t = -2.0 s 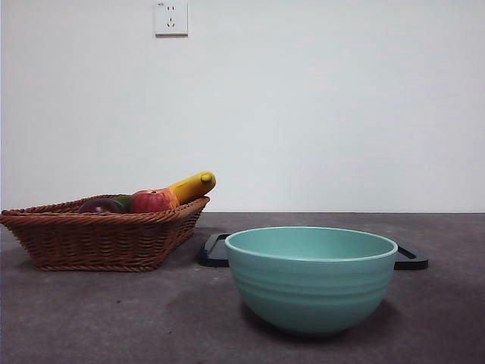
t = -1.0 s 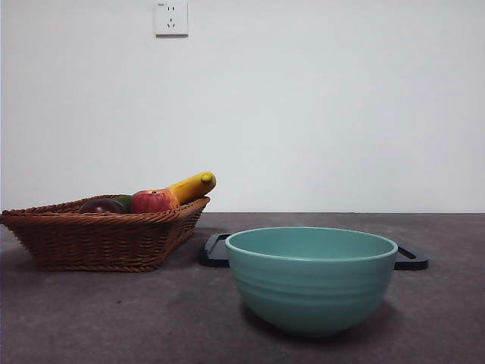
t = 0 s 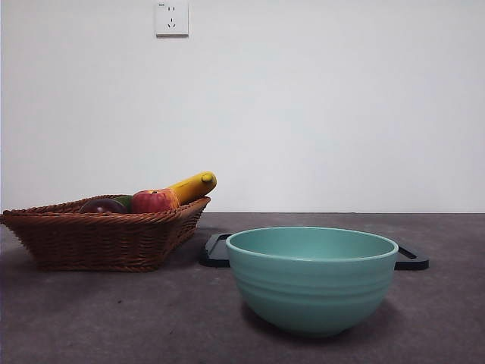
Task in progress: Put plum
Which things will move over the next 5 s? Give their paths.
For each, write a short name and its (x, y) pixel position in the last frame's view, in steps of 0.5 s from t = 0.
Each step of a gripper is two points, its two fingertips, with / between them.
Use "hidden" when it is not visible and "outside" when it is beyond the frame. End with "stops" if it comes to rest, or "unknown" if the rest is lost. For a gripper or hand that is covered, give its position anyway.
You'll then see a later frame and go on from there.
dark red plum: (102, 218) (102, 218) (102, 218) (102, 218) (102, 218) (105, 209) (141, 121) (216, 95) (293, 216) (313, 243) (310, 262)
left gripper: outside outside (6, 77)/(64, 33) (72, 150)/(129, 137) (81, 219)/(134, 218) (84, 221)/(127, 220) (122, 137)/(167, 136) (192, 115)/(245, 113) (265, 230)/(330, 238) (283, 254)/(348, 265) (279, 265)/(343, 277)

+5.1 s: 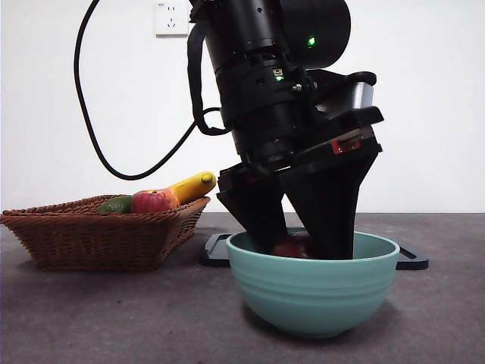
dark red plum: (310, 265) (310, 265) (310, 265) (310, 265) (310, 265) (310, 265) (307, 263) (298, 236) (301, 180) (298, 220) (299, 221)
teal ribbed bowl: (313, 281) (313, 281) (313, 281) (313, 281) (313, 281) (313, 281) (310, 279) (299, 250) (296, 190) (299, 229) (300, 230)
left gripper: (279, 267)/(343, 278) (232, 156)/(289, 160) (135, 21)/(179, 2) (6, 75)/(31, 11) (3, 79)/(0, 23) (4, 78)/(0, 23) (5, 78)/(0, 23) (7, 77)/(0, 22) (12, 75)/(0, 19) stops
right gripper: outside outside outside outside outside (388, 132)/(427, 167) (341, 251)/(362, 251) (338, 234)/(348, 232) (332, 180)/(339, 182) (331, 201)/(341, 204) (337, 102)/(367, 113)

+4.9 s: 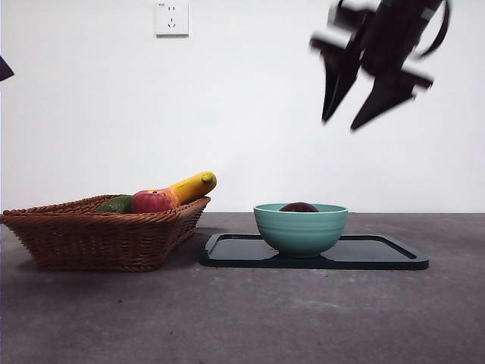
dark red plum: (299, 221) (299, 221) (299, 221) (299, 221) (299, 221) (299, 221) (299, 221) (299, 221) (299, 221) (298, 212) (286, 121)
left gripper: (12, 75)/(0, 19) (14, 74)/(0, 17) (20, 71)/(0, 11) (28, 65)/(3, 9) (78, 46)/(14, 2) (180, 67)/(133, 35) (252, 130)/(294, 109) (278, 196)/(323, 188) (282, 220)/(325, 218) (285, 211)/(321, 208) (268, 117)/(306, 110)
right gripper: (324, 122)/(353, 130) (389, 27)/(422, 50) (458, 52)/(483, 79) (461, 58)/(483, 87) stops

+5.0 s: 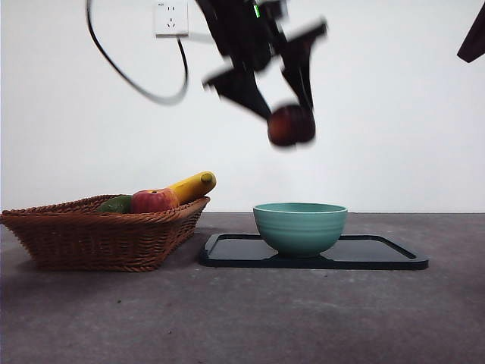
dark red plum: (291, 126) (166, 2) (104, 88) (95, 177) (97, 216) stops
left gripper: (273, 122)/(311, 115) (146, 2)/(188, 2) (83, 78)/(127, 78) (79, 173)/(119, 172) (80, 211)/(120, 211) (73, 190)/(124, 187) (74, 99)/(123, 68) (38, 86)/(79, 20) (33, 86)/(74, 17) stops
right gripper: (462, 59)/(483, 88) (461, 58)/(483, 88) (456, 55)/(483, 84) (456, 55)/(483, 84) (453, 52)/(482, 82) (451, 52)/(481, 81) (451, 52)/(480, 81) (451, 52)/(480, 81) (451, 51)/(480, 81) (383, 52)/(423, 80) (330, 137)/(364, 149)

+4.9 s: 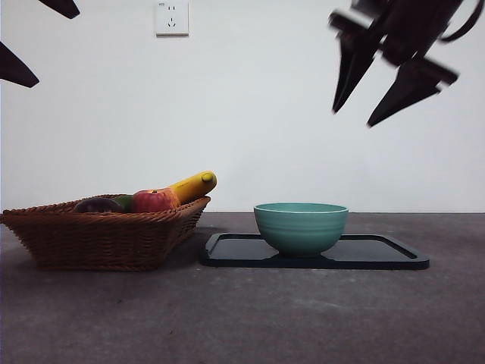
teal ribbed bowl: (300, 230) (300, 229) (304, 174) (309, 100) (303, 122) (301, 235) (311, 275) (315, 278) stops
left gripper: (36, 84)/(77, 16) (35, 84)/(76, 16) (35, 84)/(76, 16) (35, 84)/(76, 16) (34, 85)/(75, 16) (33, 86)/(74, 17) (33, 86)/(74, 17) (33, 86)/(74, 17) (33, 86)/(74, 17) (30, 88)/(71, 18) (27, 89)/(69, 19)
right gripper: (334, 111)/(369, 126) (320, 197)/(353, 205) (333, 153)/(350, 157) (348, 89)/(354, 90) (347, 105)/(356, 107) (345, 210)/(354, 209) (354, 250)/(364, 248) (343, 200)/(374, 204) (351, 57)/(377, 82) (377, 0)/(403, 34) (386, 0)/(418, 34)

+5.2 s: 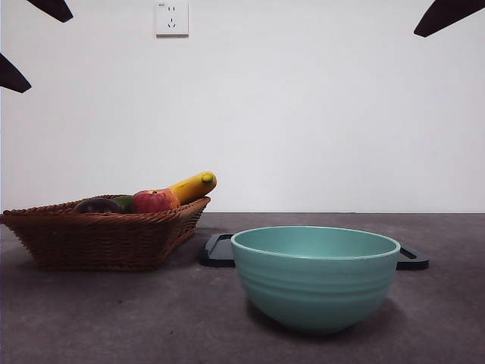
left gripper: (27, 89)/(69, 19) (42, 63)/(51, 52) (43, 61)/(49, 53) (43, 61)/(49, 53) outside outside outside outside outside outside outside
right gripper: (386, 0)/(418, 34) (396, 5)/(405, 14) stops

